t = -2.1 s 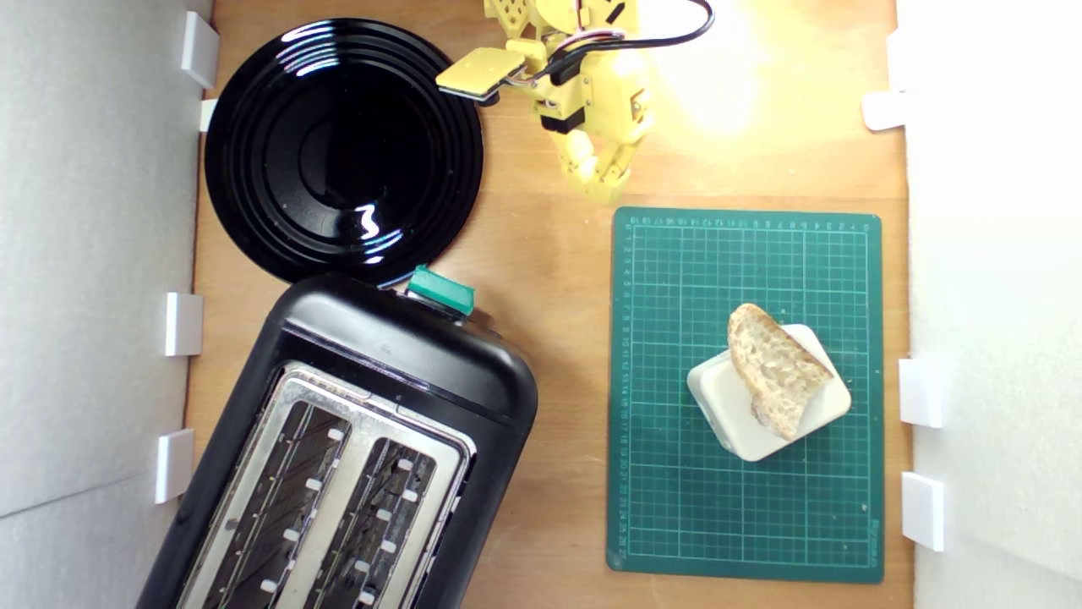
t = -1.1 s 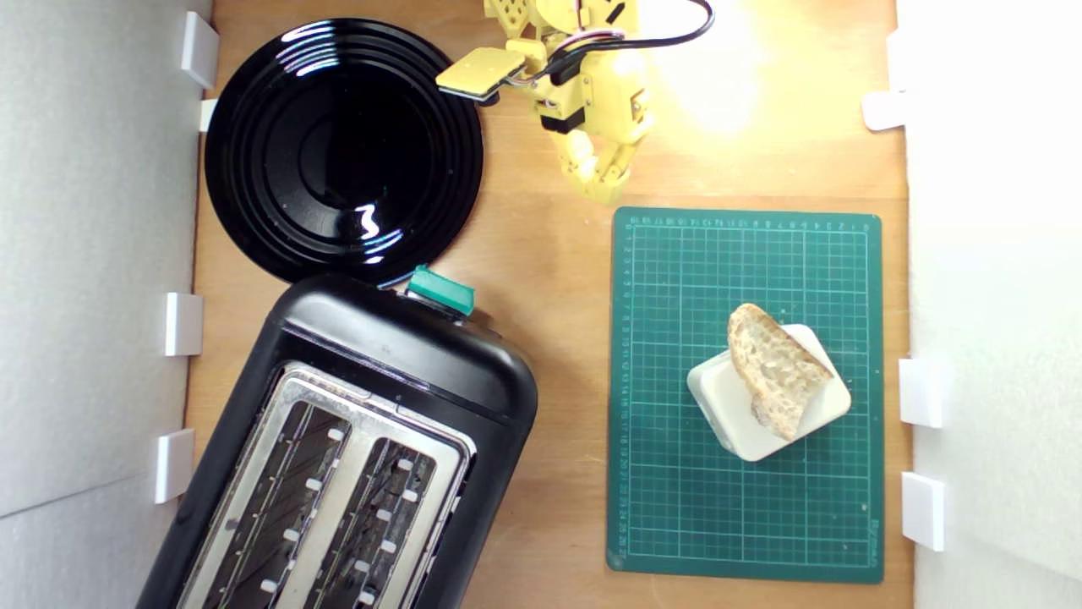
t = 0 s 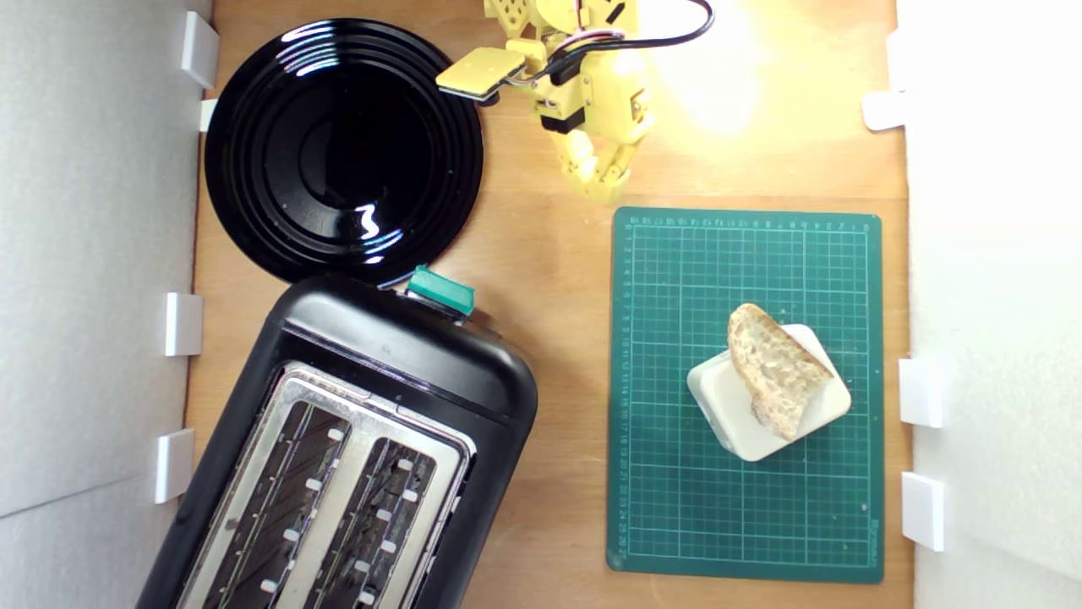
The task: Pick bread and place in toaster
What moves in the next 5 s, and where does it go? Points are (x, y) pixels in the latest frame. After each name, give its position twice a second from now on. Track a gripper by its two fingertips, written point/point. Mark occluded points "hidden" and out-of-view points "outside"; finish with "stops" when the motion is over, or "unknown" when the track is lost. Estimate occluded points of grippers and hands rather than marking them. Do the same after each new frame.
yellow robot gripper: (597, 198)/(605, 200) (595, 194)/(604, 196) (594, 190)/(602, 192) (605, 223)/(614, 225) (639, 260)/(651, 263) (675, 274)/(688, 278) (710, 273)/(729, 277) (703, 274)/(744, 284) (709, 278)/(762, 294) (713, 300)/(762, 317) (715, 317)/(767, 331)

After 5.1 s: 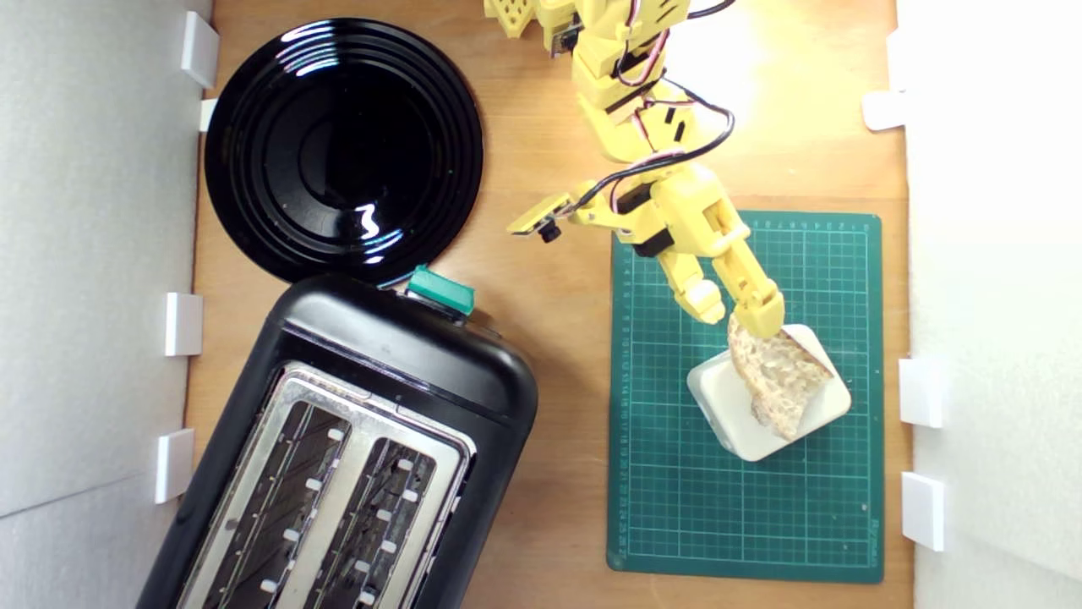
slice of bread: (776, 370) (776, 370) (776, 370) (777, 372) (781, 376) (803, 401) (823, 431) (746, 461) (675, 438) (554, 418) (420, 400)
yellow robot gripper: (715, 320)/(768, 333) (722, 326)/(777, 338) (728, 331)/(786, 344) (736, 336)/(787, 346) (747, 338)/(776, 343) (756, 351)/(794, 355) (766, 367)/(811, 370) (695, 386)/(746, 392) (623, 362)/(686, 366) (512, 345)/(577, 355) (392, 330)/(455, 348)

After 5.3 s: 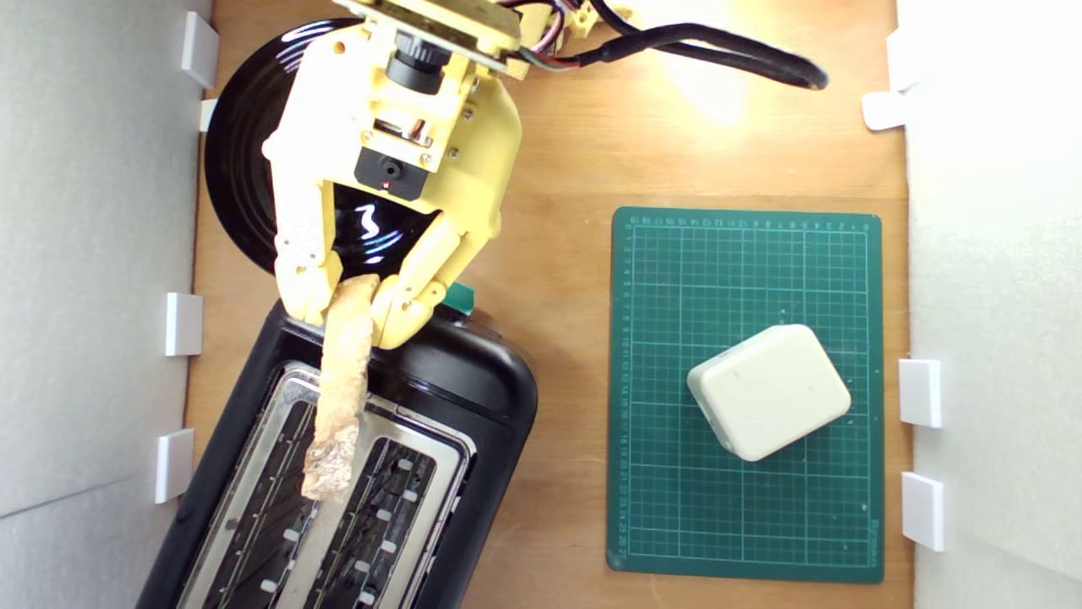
slice of bread: (340, 389) (314, 391) (287, 412) (272, 433) (275, 457) (279, 482) (290, 485) (299, 487) stops
yellow robot gripper: (320, 321)/(382, 343) (295, 323)/(359, 348) (273, 341)/(331, 371) (258, 362)/(314, 394) (261, 392)/(313, 422) (264, 421)/(313, 450) (247, 370)/(345, 420) (280, 319)/(413, 379) (516, 276)/(627, 296) (578, 228)/(613, 233) (581, 210)/(594, 212)

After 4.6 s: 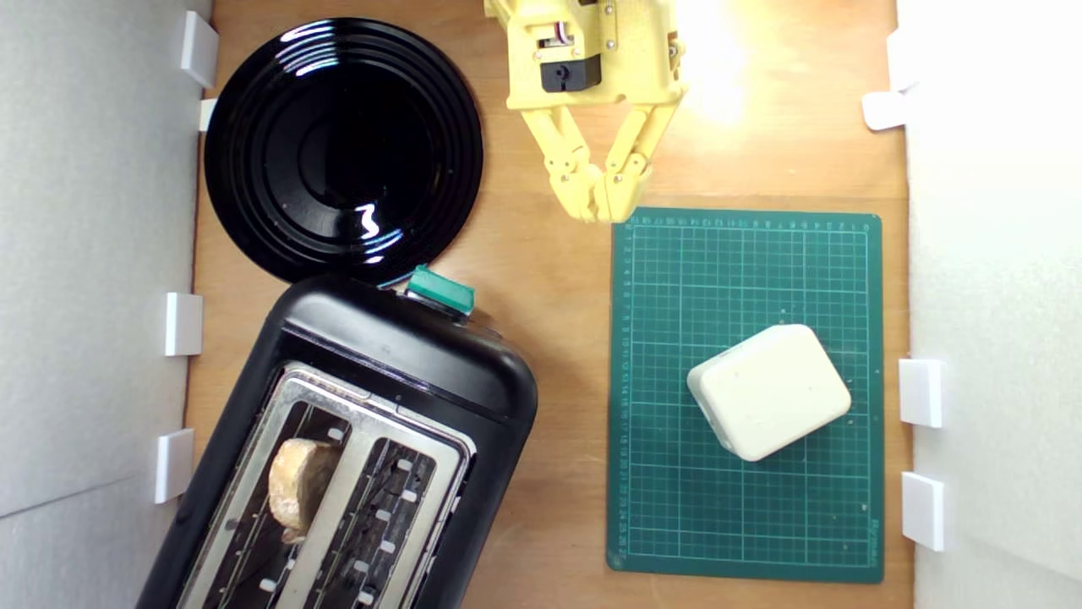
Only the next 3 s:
yellow robot gripper: (590, 218)/(610, 220) (581, 210)/(593, 212) (580, 211)/(590, 212) (582, 210)/(591, 211) (584, 206)/(593, 208) stops

